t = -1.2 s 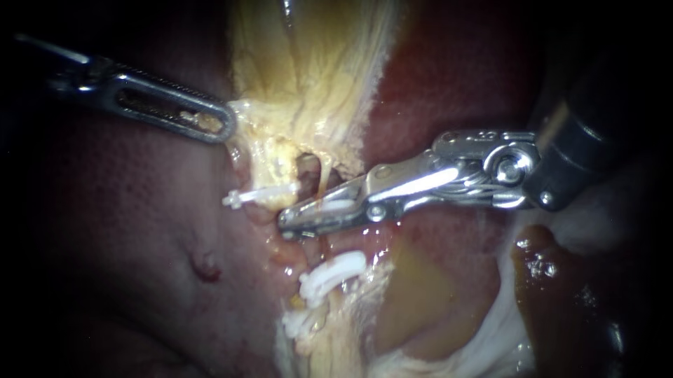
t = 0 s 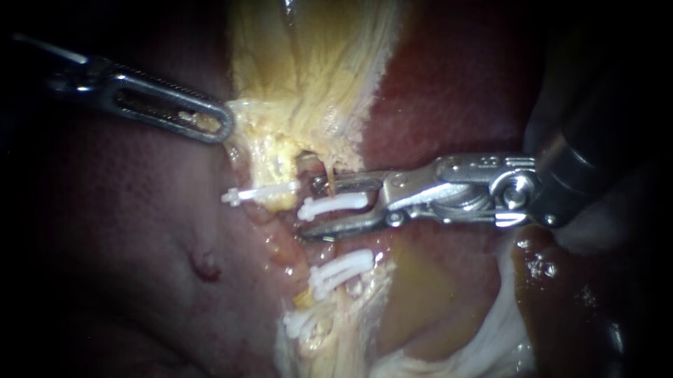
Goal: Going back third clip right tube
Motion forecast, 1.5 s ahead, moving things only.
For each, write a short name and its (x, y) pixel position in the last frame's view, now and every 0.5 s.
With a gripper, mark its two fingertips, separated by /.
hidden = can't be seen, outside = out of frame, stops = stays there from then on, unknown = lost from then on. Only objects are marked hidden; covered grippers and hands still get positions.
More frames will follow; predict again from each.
left gripper: (230, 125)/(227, 129) (230, 125)/(227, 129) (228, 125)/(225, 129) (245, 126)/(242, 130)
right gripper: (314, 184)/(301, 235) (348, 178)/(338, 239) (395, 175)/(396, 240) (406, 175)/(406, 240)

